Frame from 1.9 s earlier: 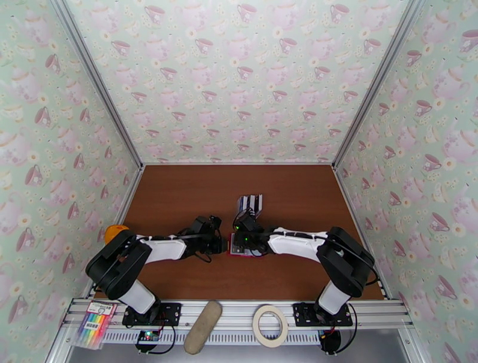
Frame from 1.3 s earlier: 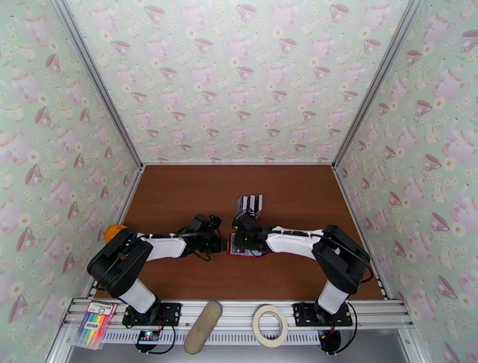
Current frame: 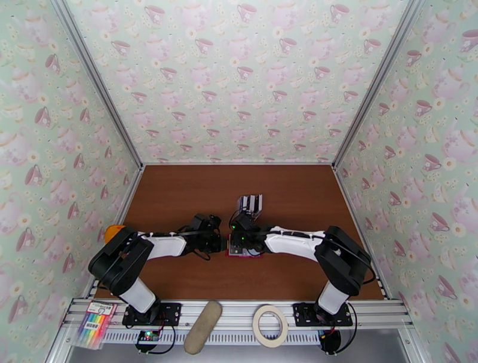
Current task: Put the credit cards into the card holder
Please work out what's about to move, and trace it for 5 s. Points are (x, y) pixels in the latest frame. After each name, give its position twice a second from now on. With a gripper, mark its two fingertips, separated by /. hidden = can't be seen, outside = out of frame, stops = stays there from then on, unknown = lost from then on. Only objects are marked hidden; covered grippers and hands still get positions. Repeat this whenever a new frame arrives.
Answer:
right gripper: (235, 243)/(238, 246) (237, 244)/(239, 247) (235, 245)/(237, 248) (234, 244)/(236, 247) (235, 242)/(237, 245) (243, 237)/(245, 241) (248, 234)/(249, 239) (247, 235)/(248, 240) (246, 236)/(248, 241) (245, 236)/(247, 242) (242, 237)/(243, 242)

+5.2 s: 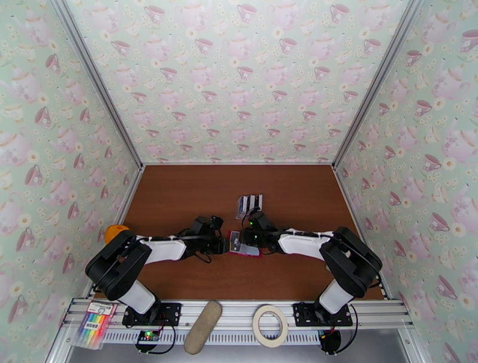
left gripper: (229, 242)/(229, 249) (230, 242)/(229, 249) (231, 241)/(230, 249) (232, 241)/(231, 249) (232, 241)/(231, 249) (232, 241)/(231, 249) (233, 241)/(232, 249) (233, 239)/(232, 248) (235, 229)/(235, 237) (240, 211)/(239, 219) (240, 202)/(240, 210)
right gripper: (240, 237)/(241, 242) (237, 236)/(238, 241) (234, 236)/(234, 241) (233, 235)/(233, 240) (232, 235)/(232, 240) (235, 233)/(235, 238) (237, 232)/(237, 237) (239, 232)/(240, 237) (244, 229)/(245, 234) (251, 217)/(252, 223) (257, 209)/(258, 214)

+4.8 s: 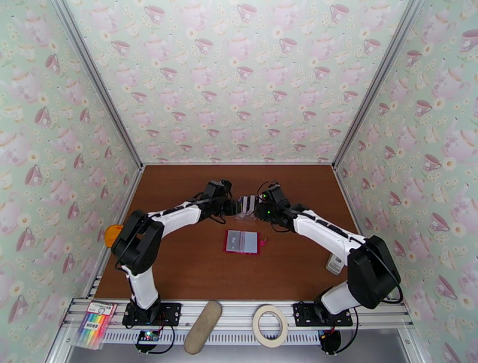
right gripper: (255, 211)/(257, 216) (258, 206)/(259, 211) (258, 205)/(258, 211) (258, 200)/(260, 205) (254, 203)/(258, 206) (249, 206)/(254, 208) stops

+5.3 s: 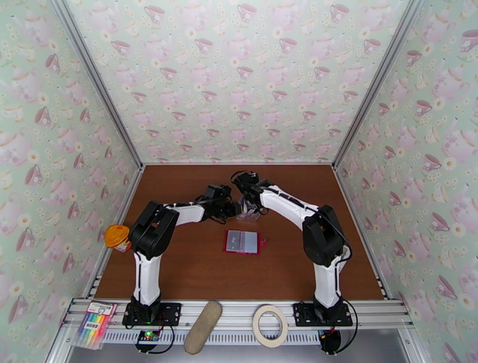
black credit card: hidden (252, 203) (252, 203) (252, 203) (252, 203) (252, 202) (252, 201) (252, 201) (252, 200) (252, 199) (255, 193)
right gripper: (247, 205)/(252, 206) (251, 207)/(255, 208) (252, 205)/(256, 206) (252, 204)/(255, 205) (251, 203)/(255, 204) (251, 202)/(254, 203) (251, 201)/(253, 202) (251, 201)/(254, 201) (252, 200)/(254, 200) (252, 199)/(254, 200) (255, 193)/(257, 194)

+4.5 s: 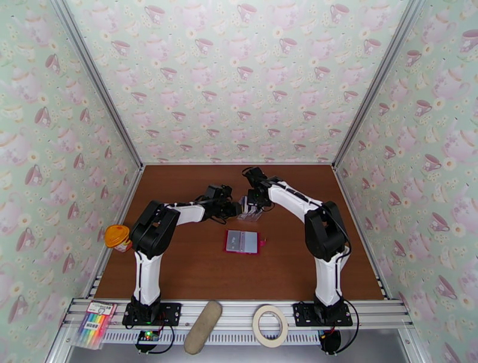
black credit card: (252, 199) (255, 193) (264, 202) (256, 224) (252, 230) (248, 233) (245, 236) stops
left gripper: (242, 205)/(241, 213) (242, 205)/(241, 213) (240, 207)/(240, 214) (238, 208)/(237, 215) (236, 215)/(235, 223) (233, 225)/(232, 233) (231, 234)/(230, 241) (228, 235)/(228, 243) stops
right gripper: (252, 199)/(254, 200) (255, 193)/(257, 194) (264, 202)/(266, 205) (259, 222)/(260, 225) (254, 229)/(256, 232) (250, 233)/(252, 236) (248, 235)/(249, 238) stops

